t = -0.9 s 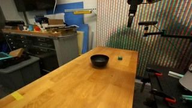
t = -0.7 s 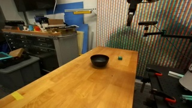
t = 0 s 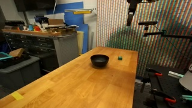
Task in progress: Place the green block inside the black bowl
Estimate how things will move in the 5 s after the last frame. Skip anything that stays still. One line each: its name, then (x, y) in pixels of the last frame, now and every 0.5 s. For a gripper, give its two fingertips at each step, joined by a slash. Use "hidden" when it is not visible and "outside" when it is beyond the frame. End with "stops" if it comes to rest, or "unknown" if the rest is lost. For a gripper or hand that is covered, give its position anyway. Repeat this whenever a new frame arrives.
gripper: (128, 26)/(129, 23) (129, 28)/(130, 26) (130, 32)/(130, 32) (129, 37)/(128, 39) (126, 42)/(126, 45) (125, 47)/(126, 50) (125, 51)/(126, 55) (123, 53)/(124, 58) (121, 54)/(121, 58) (120, 56)/(120, 60) (120, 57)/(120, 59)

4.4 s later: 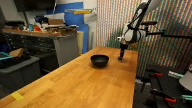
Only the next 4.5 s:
green block: (120, 58) (119, 57) (119, 55) (117, 54) (110, 52) (103, 51) (102, 55) (101, 60) hidden hidden
gripper: (120, 55)/(120, 60) (119, 57)/(120, 59) (120, 56)/(120, 58) (117, 53)/(117, 55) (110, 52)/(110, 54) (103, 51)/(103, 53) (101, 54)/(101, 56) (100, 60)/(100, 63) (98, 56)/(98, 60) (100, 50)/(99, 53)

